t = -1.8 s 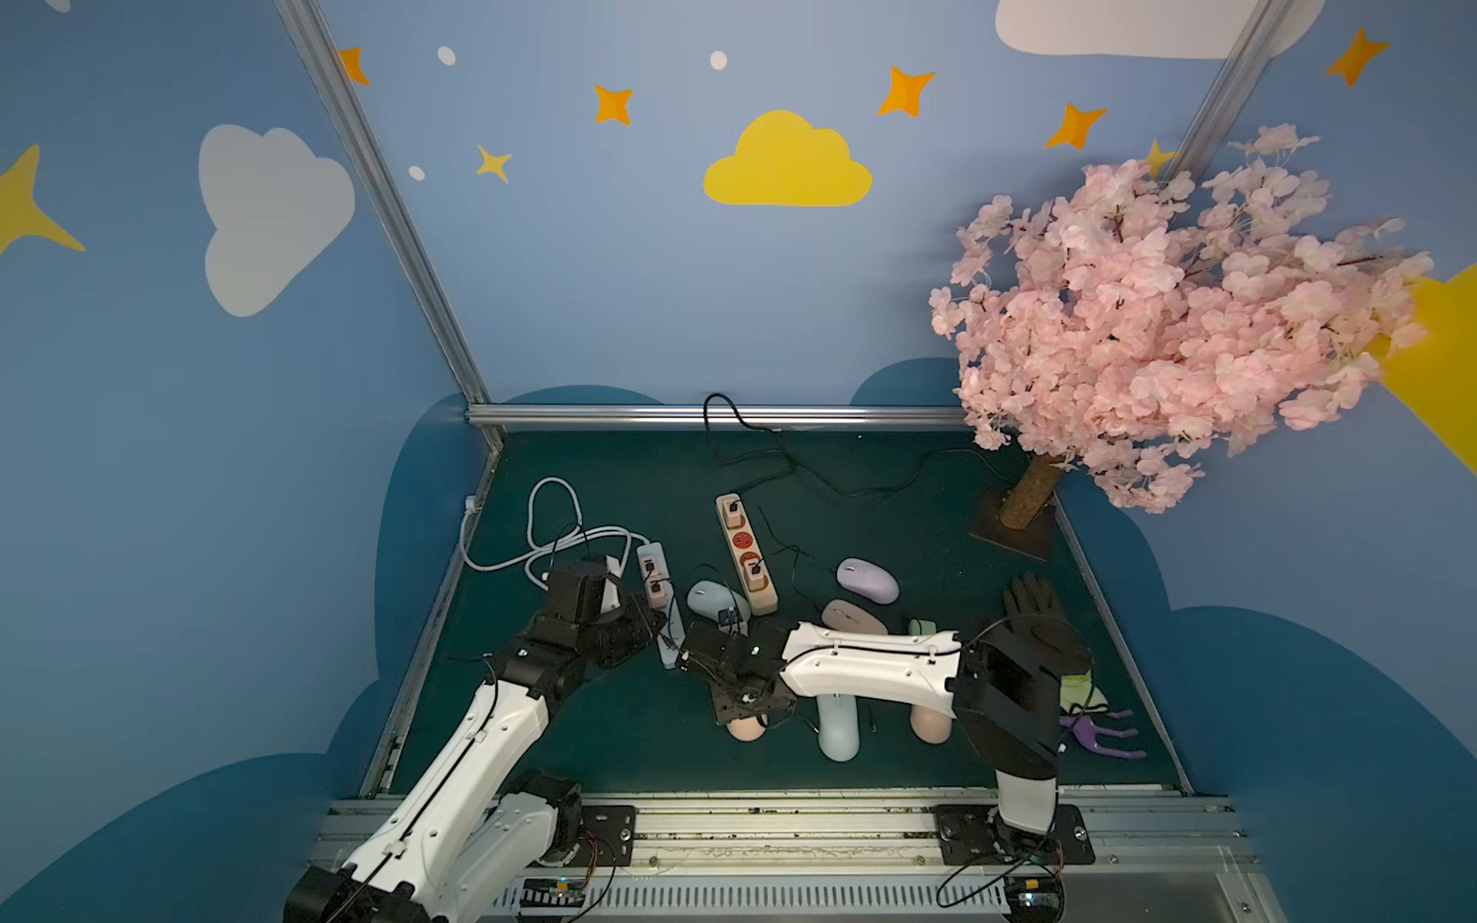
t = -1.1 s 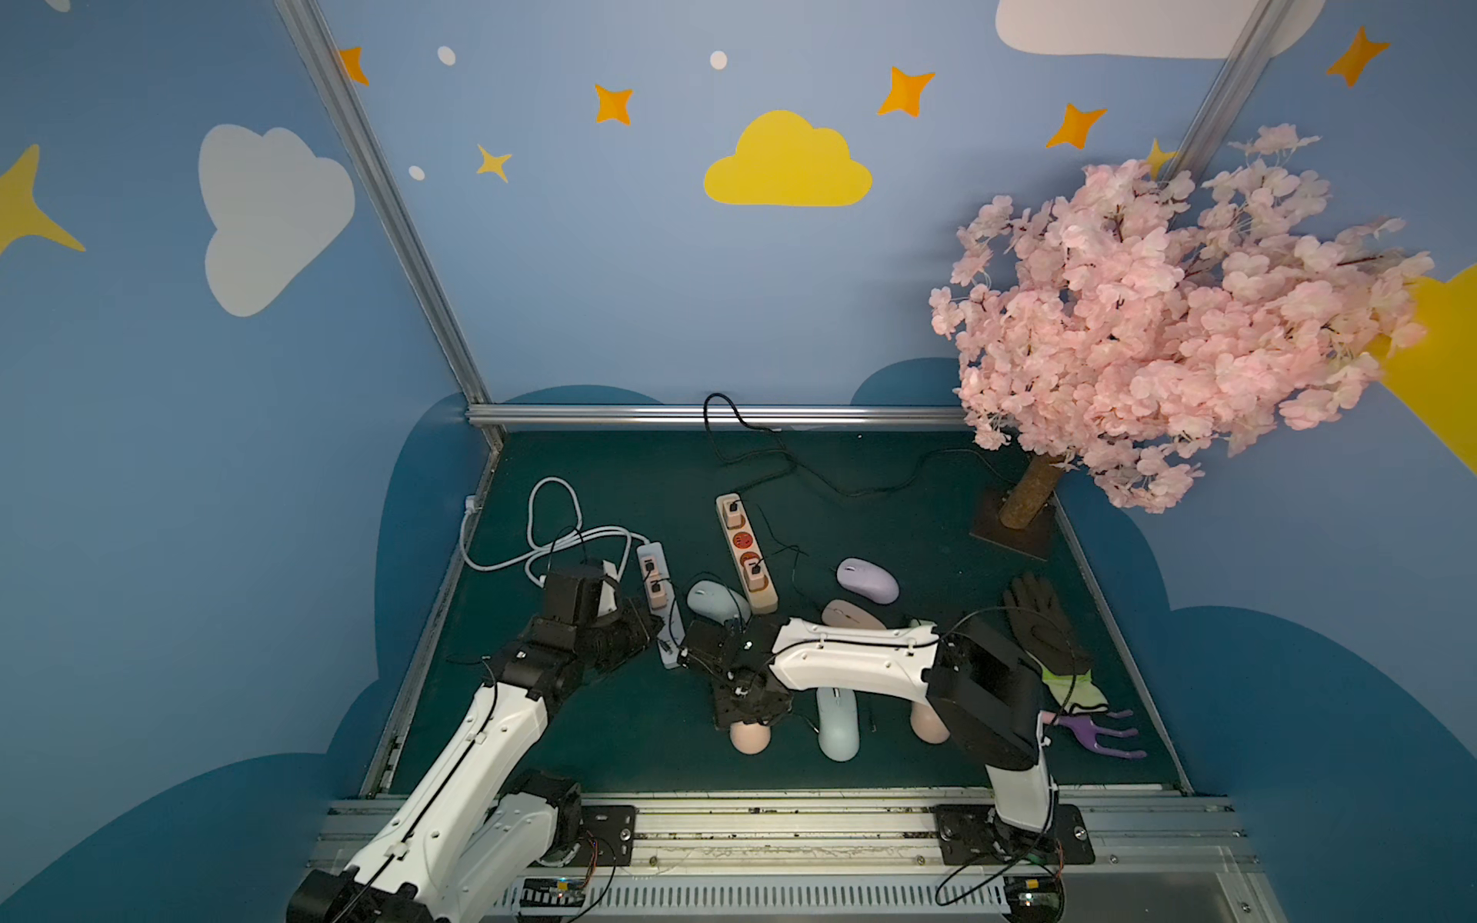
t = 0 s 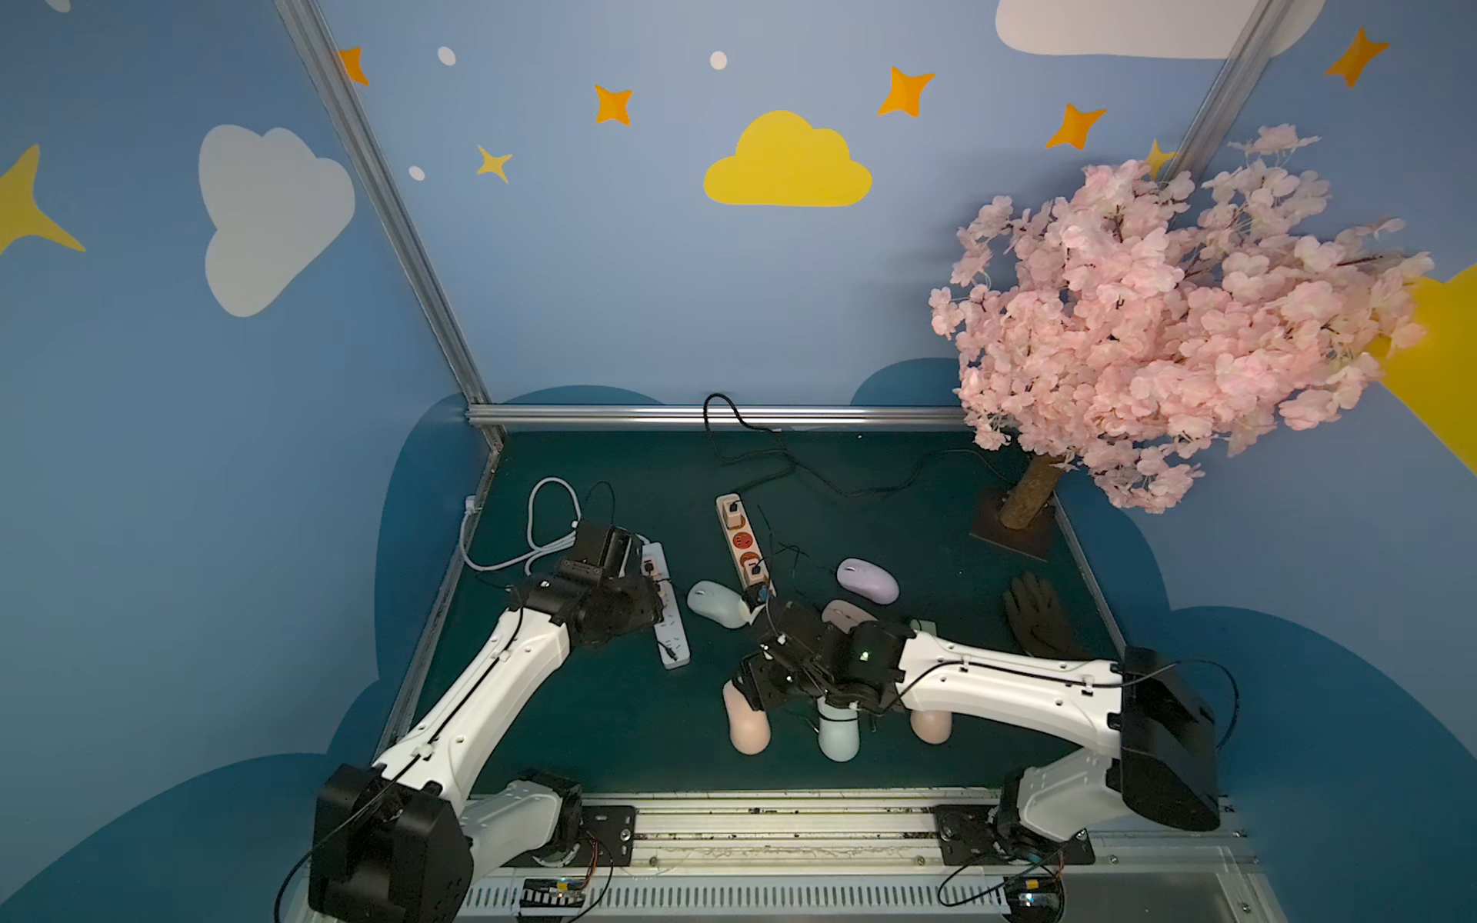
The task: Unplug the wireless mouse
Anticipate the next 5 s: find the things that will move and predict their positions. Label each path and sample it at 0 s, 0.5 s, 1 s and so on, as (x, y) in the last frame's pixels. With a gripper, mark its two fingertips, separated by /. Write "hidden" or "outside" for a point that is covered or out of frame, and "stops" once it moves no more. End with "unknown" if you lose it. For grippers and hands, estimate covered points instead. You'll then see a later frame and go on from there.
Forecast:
thin black charging cable: (662, 623) (658, 623) (655, 621) (651, 618) (644, 614) (638, 598) hidden hidden hidden hidden hidden
robot's left gripper: (623, 617)/(659, 606) (635, 594)/(654, 590) (629, 649)/(652, 640) (638, 627)/(653, 618) (629, 621)/(630, 621) (601, 590)/(610, 586) (581, 568)/(613, 554) (628, 549)/(664, 541) (639, 563)/(665, 560) (642, 567)/(656, 566) (640, 569)/(653, 566)
robot's right gripper: (736, 676)/(766, 662) (774, 664)/(801, 654) (784, 656)/(811, 649) (782, 658)/(808, 652) (783, 659)/(809, 653) (781, 664)/(807, 657) (773, 642)/(800, 635) (754, 620)/(780, 613) (758, 632)/(785, 625) (752, 638)/(778, 631) (719, 643)/(748, 633)

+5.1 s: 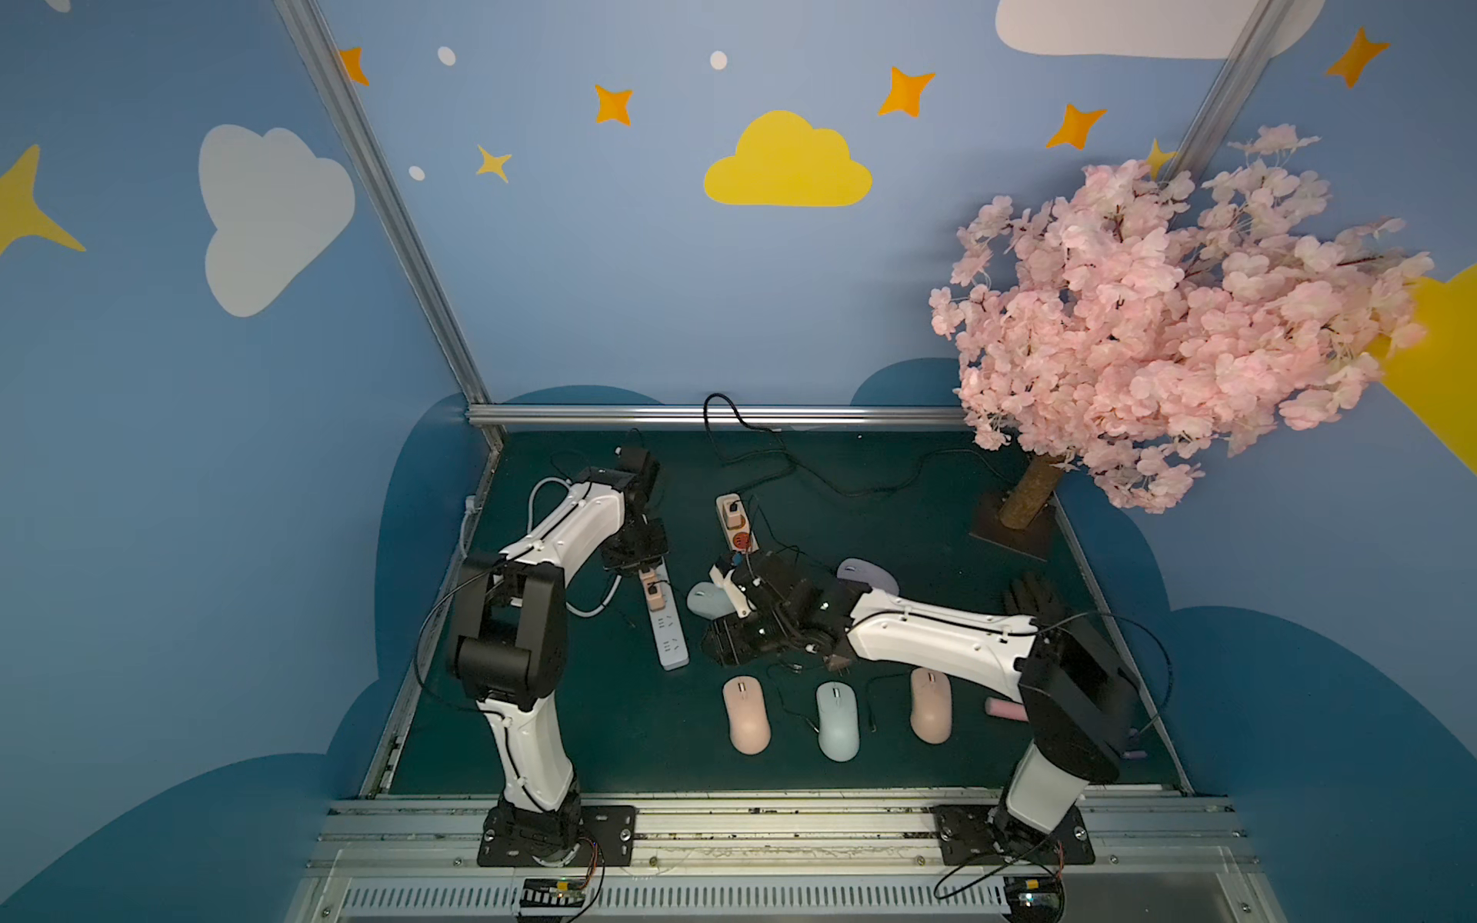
pink charger cube: (649, 575) (642, 584) (642, 586) (639, 587) (627, 589) (621, 578) (602, 558) (583, 567) (627, 574) (688, 579) (744, 592)
thin black charging cable: hidden (669, 600) (669, 600) (663, 604) (654, 608) (642, 604) (599, 603) (574, 623) (618, 634) (679, 641) (699, 650)
robot's left gripper: (639, 570)/(651, 567) (633, 580)/(644, 574) (633, 584)/(642, 576) (631, 585)/(640, 578) (614, 587)/(621, 577) (607, 572)/(615, 564) (593, 552)/(602, 544) (561, 571)/(572, 563) (577, 574)/(587, 566) (675, 576)/(685, 573) (741, 583)/(750, 583)
robot's right gripper: (703, 646)/(731, 635) (675, 639)/(705, 633) (667, 642)/(692, 641) (674, 639)/(684, 640) (664, 639)/(674, 640) (661, 631)/(671, 632) (678, 635)/(688, 637) (645, 618)/(655, 620) (652, 610)/(677, 609) (747, 610)/(783, 584) (798, 634)/(822, 577)

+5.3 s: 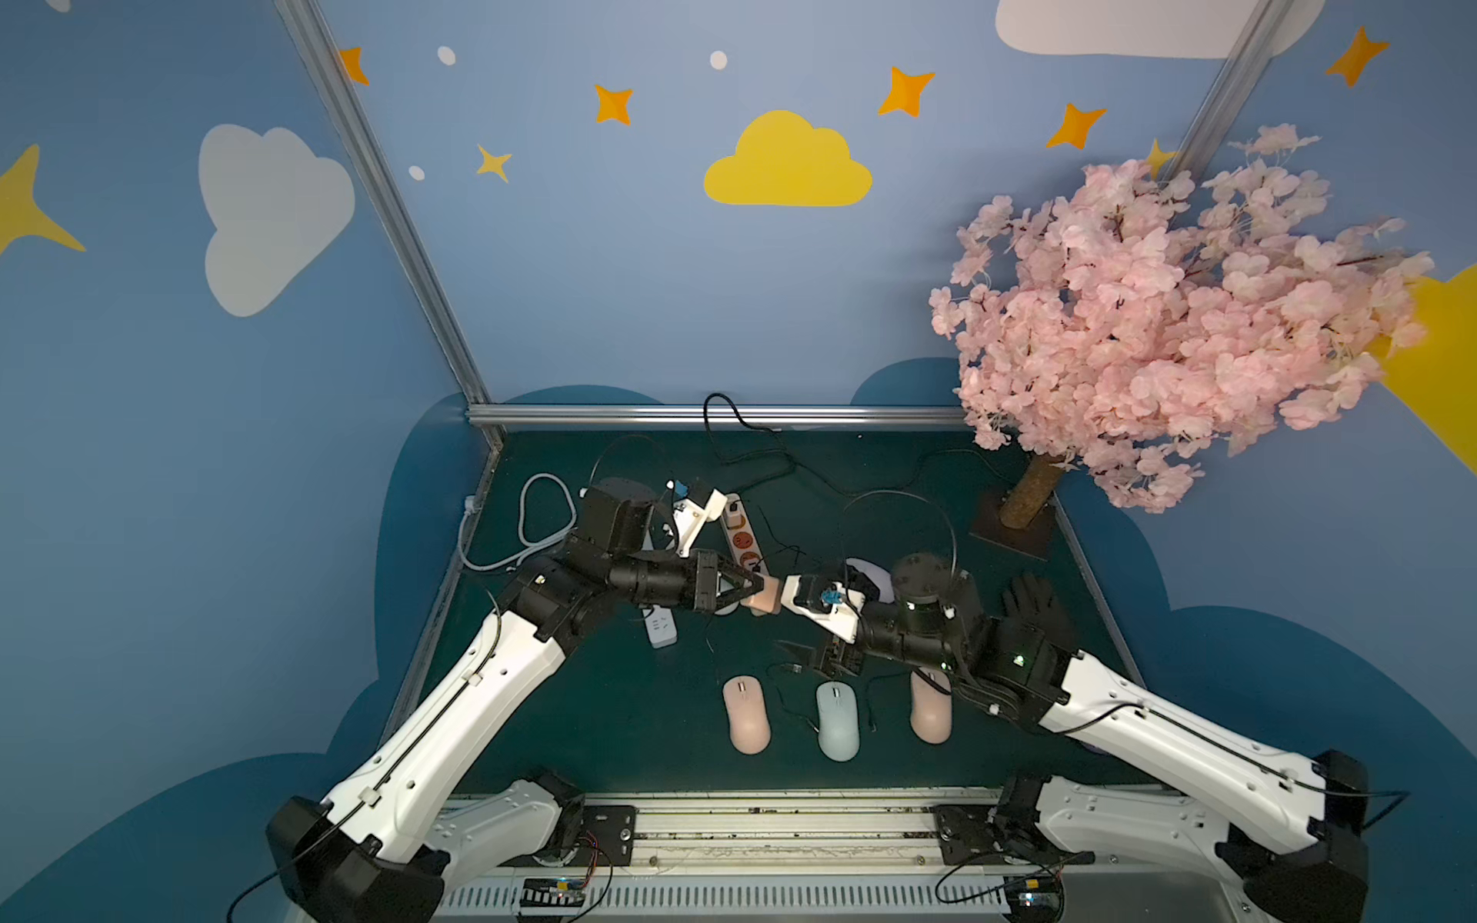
pink charger cube: (762, 593) (762, 593) (767, 588) (777, 594) (792, 606) (812, 606) (822, 603) (823, 608) (807, 618) (765, 630) (734, 638)
thin black charging cable: (713, 648) (713, 648) (713, 648) (713, 650) (713, 654) (704, 676) (700, 703) stops
robot's left gripper: (751, 584)/(759, 585) (751, 585)/(760, 585) (751, 585)/(760, 585) (739, 586)/(749, 589) (730, 585)/(730, 585) (711, 596)/(711, 596) (693, 672)/(693, 672) (699, 661)/(702, 660) (666, 669)/(699, 658) (614, 652)/(655, 632) (602, 655)/(640, 632)
robot's right gripper: (774, 637)/(792, 577) (754, 610)/(767, 568) (751, 603)/(761, 574) (769, 595)/(781, 567) (776, 606)/(789, 580) (801, 616)/(819, 596) (811, 604)/(832, 590) (811, 613)/(831, 599) (806, 621)/(826, 607) (737, 624)/(757, 612) (723, 640)/(742, 629)

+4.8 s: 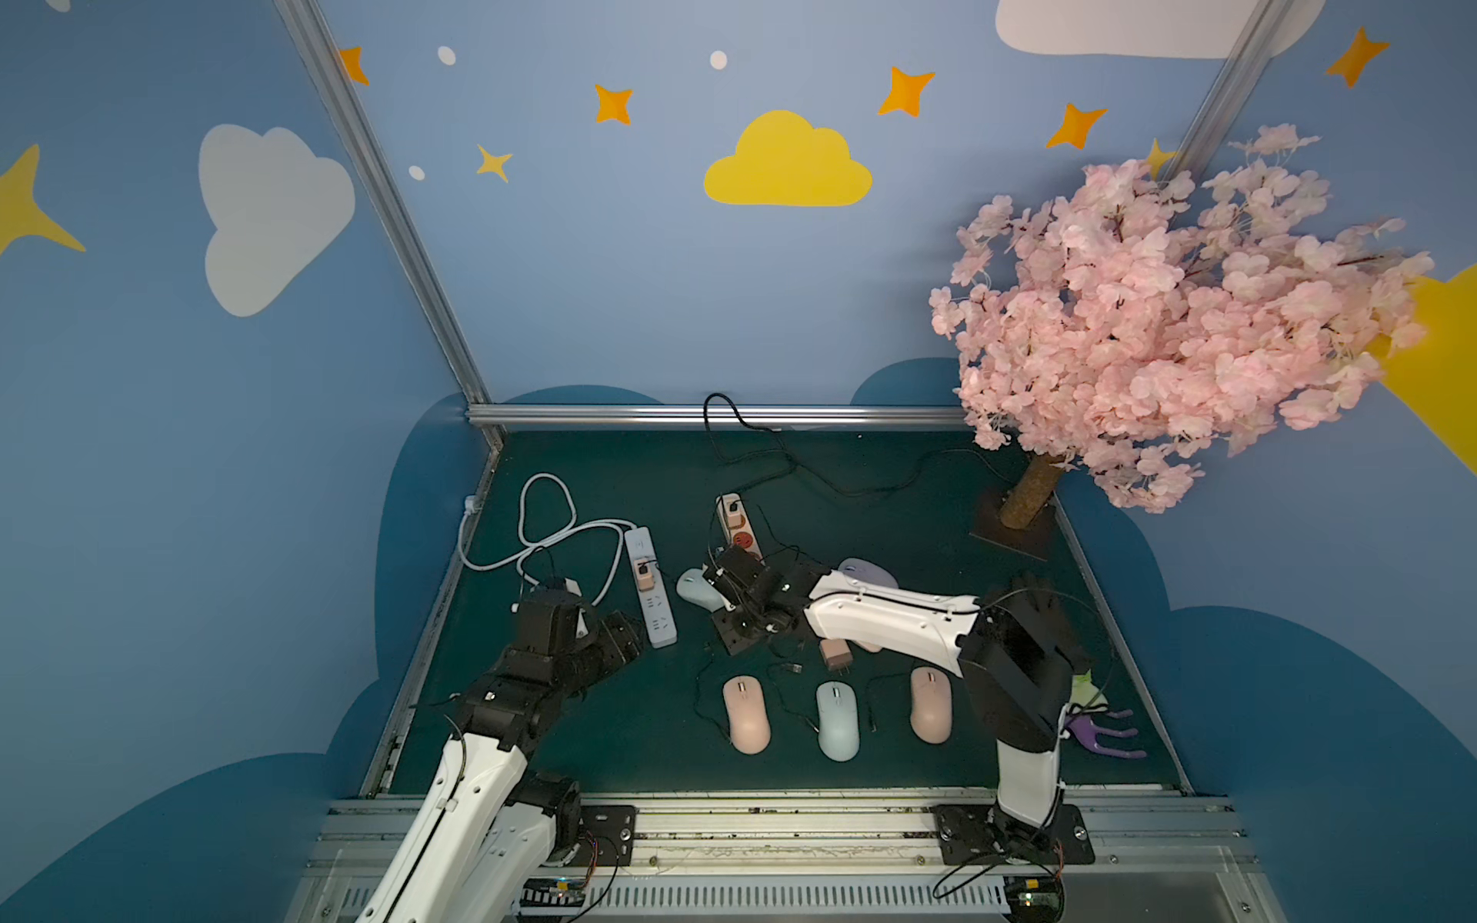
light blue wireless mouse: (709, 591) (709, 591) (709, 591) (709, 591) (709, 591) (709, 591) (708, 591) (707, 595) (711, 598) (709, 619) (697, 624)
robot's left gripper: (604, 652)/(642, 629) (603, 656)/(641, 633) (604, 657)/(643, 634) (612, 638)/(643, 610) (606, 619)/(627, 588) (606, 614)/(627, 584) (606, 613)/(627, 584) (608, 612)/(626, 587) (640, 620)/(655, 600) (655, 608)/(666, 588) (660, 599)/(667, 584)
robot's right gripper: (721, 631)/(741, 620) (723, 645)/(742, 635) (718, 648)/(742, 635) (709, 625)/(731, 599) (697, 593)/(718, 565) (694, 600)/(713, 574) (698, 604)/(713, 582) (695, 606)/(711, 585) (699, 612)/(718, 592) (696, 629)/(716, 609) (686, 634)/(706, 614)

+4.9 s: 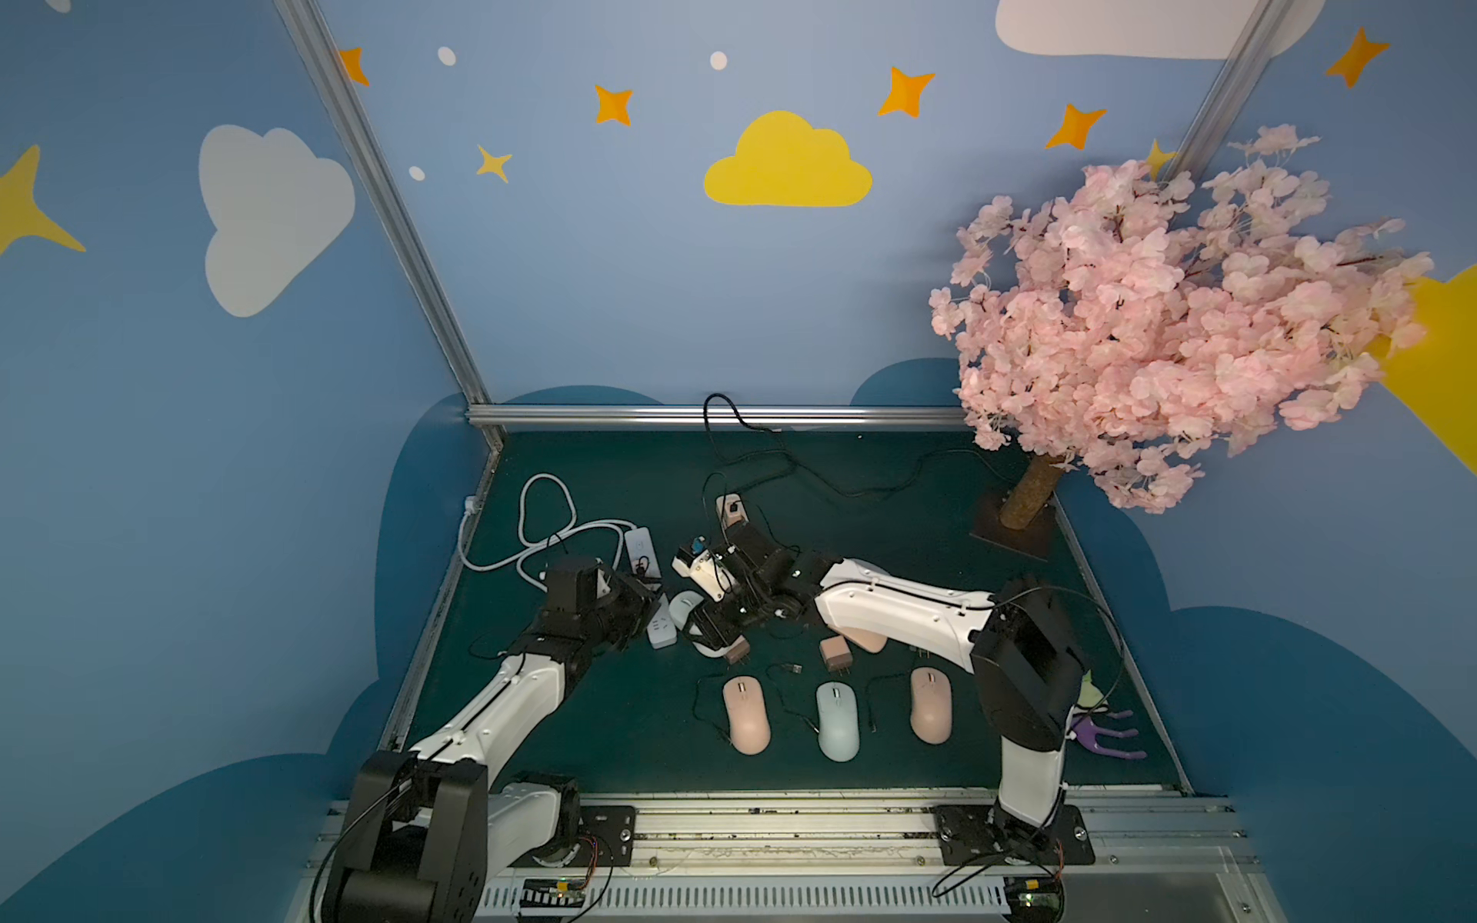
light blue wireless mouse: (697, 623) (699, 630) (697, 636) (695, 644) (705, 682) (692, 693) (673, 685) (664, 703) (664, 714) stops
robot's left gripper: (659, 600)/(667, 583) (665, 583)/(665, 582) (661, 585)/(661, 585) (661, 593)/(661, 592) (642, 575)/(643, 575) (641, 586)/(641, 586) (637, 600)/(637, 600) (635, 606)/(635, 606) (636, 610)/(636, 610) (635, 614)/(635, 613) (615, 640)/(635, 617)
robot's right gripper: (686, 633)/(706, 613) (688, 641)/(708, 620) (687, 645)/(709, 623) (682, 658)/(706, 636) (698, 704)/(725, 682) (655, 700)/(686, 684) (654, 698)/(686, 686) (644, 706)/(677, 699) (646, 713)/(679, 709) (649, 716)/(695, 713) (642, 709)/(692, 695)

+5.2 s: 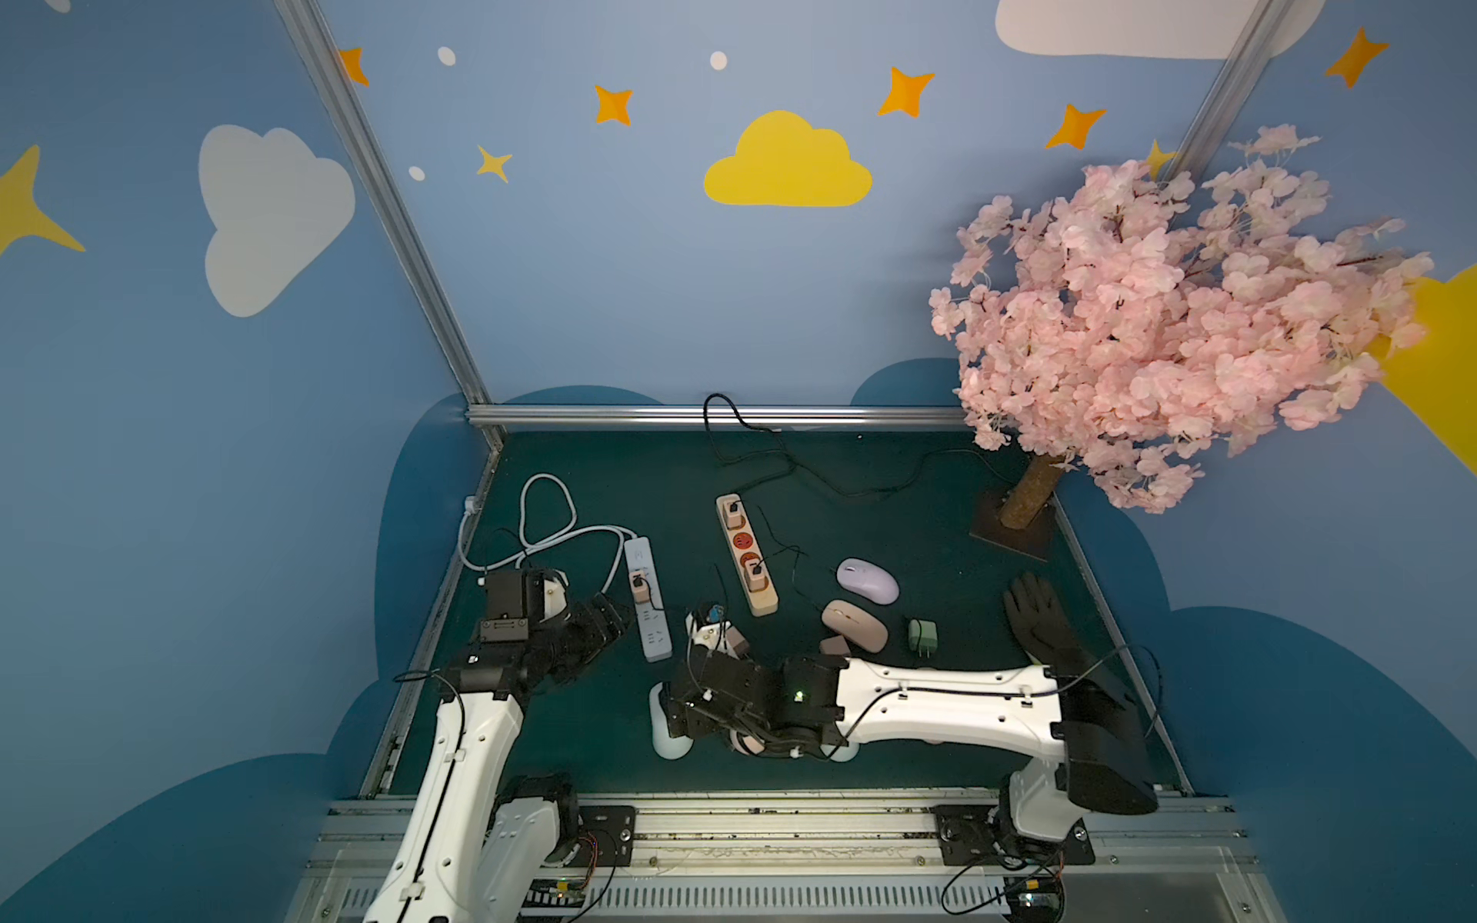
light blue power strip: (646, 598) (646, 598) (646, 598) (646, 598) (647, 597) (655, 592) (667, 586) stops
robot's left gripper: (601, 644)/(634, 616) (601, 596)/(646, 578) (620, 575)/(653, 567) (626, 586)/(647, 581) (631, 588)/(644, 585) (634, 591)/(643, 584) (644, 587)/(652, 579) (645, 584)/(653, 576) (647, 581)/(655, 574) (640, 581)/(648, 573) (632, 571)/(643, 565)
robot's right gripper: (666, 693)/(717, 680) (703, 665)/(746, 649) (739, 649)/(780, 639) (746, 649)/(785, 640) (741, 643)/(781, 634) (678, 593)/(708, 591) (667, 582)/(688, 584) (670, 587)/(689, 589) (673, 587)/(684, 589) (671, 587)/(681, 588) (664, 580)/(675, 581)

